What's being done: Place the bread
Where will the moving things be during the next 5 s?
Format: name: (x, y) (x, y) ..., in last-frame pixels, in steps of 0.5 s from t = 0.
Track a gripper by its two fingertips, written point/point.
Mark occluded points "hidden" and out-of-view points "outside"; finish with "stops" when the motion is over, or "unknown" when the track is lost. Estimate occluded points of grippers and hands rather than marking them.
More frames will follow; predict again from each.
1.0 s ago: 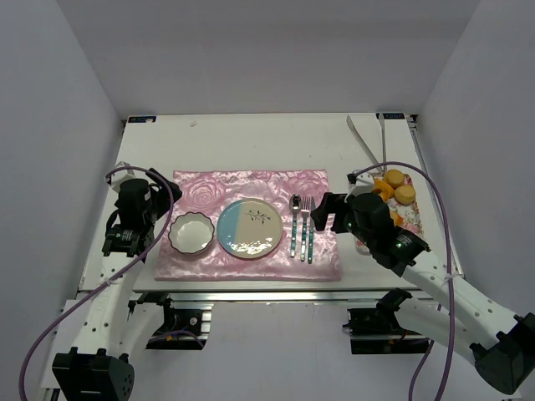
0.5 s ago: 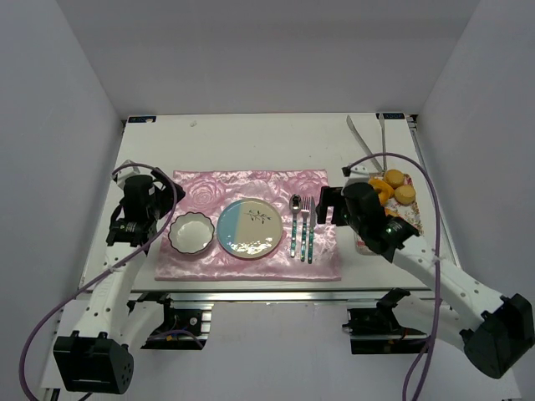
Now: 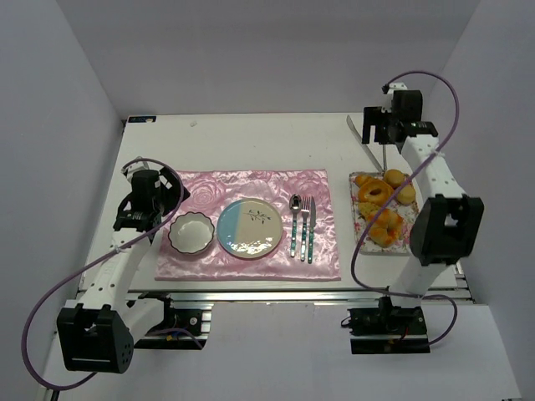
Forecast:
metal tongs: (372, 142) (372, 142) (372, 142) (372, 142) (374, 142) (390, 102) (388, 176) (396, 211) (388, 206) stops
ring-shaped bagel: (374, 192) (374, 192) (374, 192) (374, 192) (374, 192) (374, 192) (374, 192) (374, 192) (374, 190) (375, 185) (375, 179)
small round cake: (405, 195) (405, 195) hidden hidden hidden (405, 195) (405, 195) (405, 195) hidden hidden (400, 185)
robot's left gripper: (162, 204)/(184, 189) (161, 207)/(184, 192) (159, 207)/(181, 192) (156, 205)/(178, 190) (155, 205)/(177, 190) (154, 197)/(176, 181) (168, 200)/(189, 185) (174, 199)/(195, 186) stops
robot's right gripper: (365, 138)/(390, 137) (369, 156)/(391, 152) (366, 157)/(387, 153) (364, 148)/(384, 144) (369, 145)/(376, 143) (387, 103)/(394, 103) (384, 180)/(393, 183) (389, 212)/(403, 219) (384, 211)/(397, 217) (384, 207)/(392, 210) (387, 205)/(392, 207)

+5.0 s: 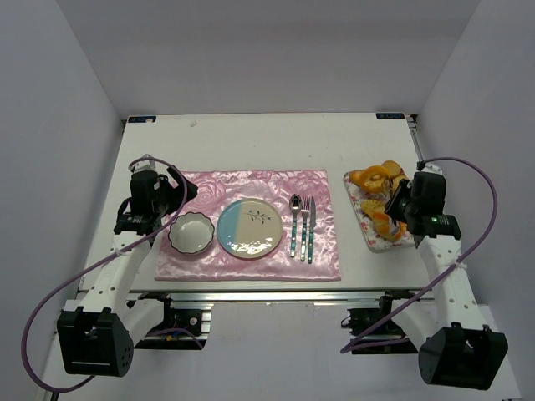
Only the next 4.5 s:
metal tongs: (390, 204) (385, 205) (317, 222) (296, 226) (294, 218) (313, 196) (336, 155) (330, 139) (333, 146) (333, 150)
ring-shaped bagel: (374, 179) (364, 172) (272, 209) (253, 221) (248, 223) stops
robot's right gripper: (388, 205)/(393, 207) (382, 202)/(387, 204) (313, 225)/(316, 224) (288, 234)/(295, 232) (289, 223)/(299, 220) (304, 202)/(315, 201) (334, 158)/(345, 158) (322, 131)/(334, 130) (325, 149)/(340, 148) (327, 143)/(350, 141)

